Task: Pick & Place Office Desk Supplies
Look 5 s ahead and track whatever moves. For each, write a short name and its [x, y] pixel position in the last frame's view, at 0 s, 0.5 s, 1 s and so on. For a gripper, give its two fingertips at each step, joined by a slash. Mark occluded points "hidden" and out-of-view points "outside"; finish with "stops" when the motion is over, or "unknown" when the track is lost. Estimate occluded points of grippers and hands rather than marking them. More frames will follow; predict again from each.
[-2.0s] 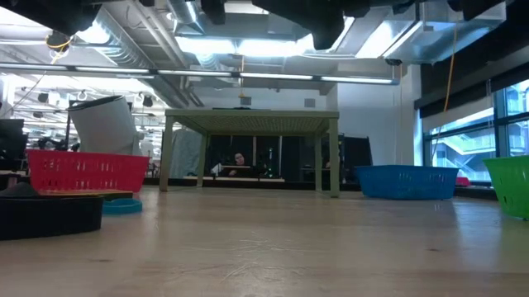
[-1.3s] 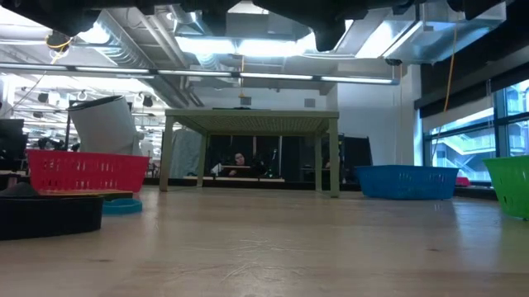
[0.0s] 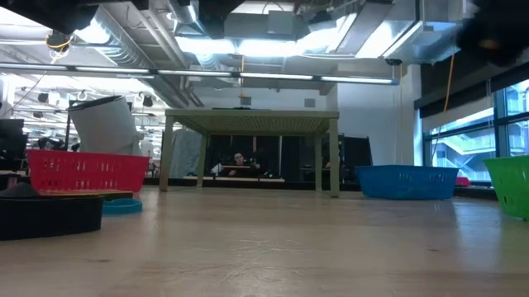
teal plastic desk item: [118, 206] [118, 206] [118, 206] [118, 206] [118, 206] [118, 206] [118, 208] [119, 207] [123, 207] [123, 208] [220, 120]
robot's left gripper: outside outside outside outside outside [175, 173]/[151, 163] [126, 215]/[94, 217] [118, 189]/[91, 195] [115, 209]/[86, 218] [88, 233]/[78, 237] [193, 148]/[193, 148]
robot's right gripper: [499, 30]/[498, 32] outside outside outside outside [510, 19]/[493, 39] outside/[445, 13] outside/[445, 13] outside/[445, 12] outside/[444, 12] outside/[436, 2]

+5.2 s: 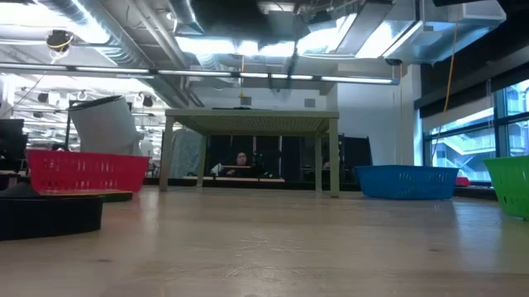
robot's left gripper: [272, 46]/[272, 46] outside outside outside outside outside outside outside outside outside outside
robot's right gripper: outside/[435, 1] outside outside outside outside outside outside outside outside outside outside

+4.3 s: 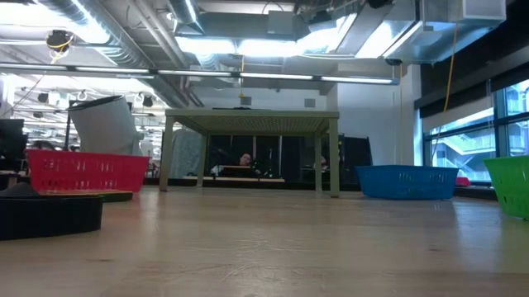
black tape roll: [45, 218] [45, 218] [45, 218] [45, 218] [45, 218] [45, 218] [45, 216] [45, 212] [50, 208] [139, 118] hidden
black fabric strap: [18, 197] [18, 197] [18, 197] [18, 197] [18, 197] [18, 197] [18, 197] hidden hidden [66, 196] [73, 196]
robot's left gripper: outside outside outside outside outside [123, 64]/[109, 44] [66, 115]/[9, 95] [69, 205]/[18, 219] [51, 229]/[22, 241] [139, 142]/[139, 142] outside
robot's right gripper: outside outside [355, 18]/[354, 18] [526, 105]/[526, 106] outside outside outside outside outside outside [394, 13]/[393, 24]

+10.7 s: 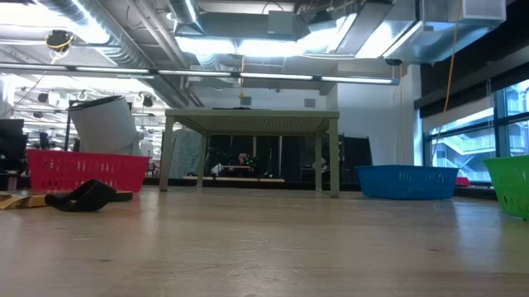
black fabric strap: [82, 196] [82, 196] [82, 196] [82, 196] [82, 196] [82, 196] [82, 196] [82, 197] [86, 195] [144, 154] [214, 81]
robot's left gripper: outside outside outside [245, 35]/[247, 23] [97, 116]/[80, 114] [64, 130]/[38, 132] [84, 174]/[63, 184] [92, 203]/[75, 215] [79, 216]/[79, 217] [150, 157]/[150, 157] [234, 68]/[234, 68]
robot's right gripper: outside [418, 91]/[418, 91] outside outside outside outside outside outside outside outside [461, 19]/[452, 37]

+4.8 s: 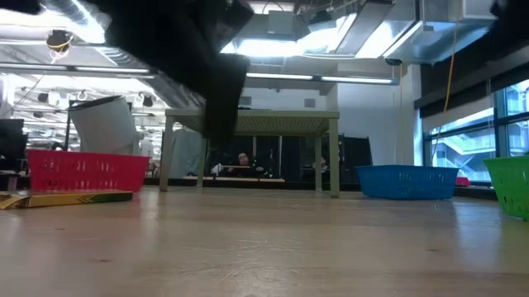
black fabric strap: [223, 99] [201, 54] [179, 8] hidden hidden hidden hidden hidden hidden hidden hidden
robot's left gripper: [222, 103]/[222, 103] [239, 14]/[239, 14] outside outside outside outside outside outside outside outside outside
robot's right gripper: [492, 39]/[480, 56] outside/[414, 13] [373, 1]/[383, 16] outside outside outside outside outside outside outside outside

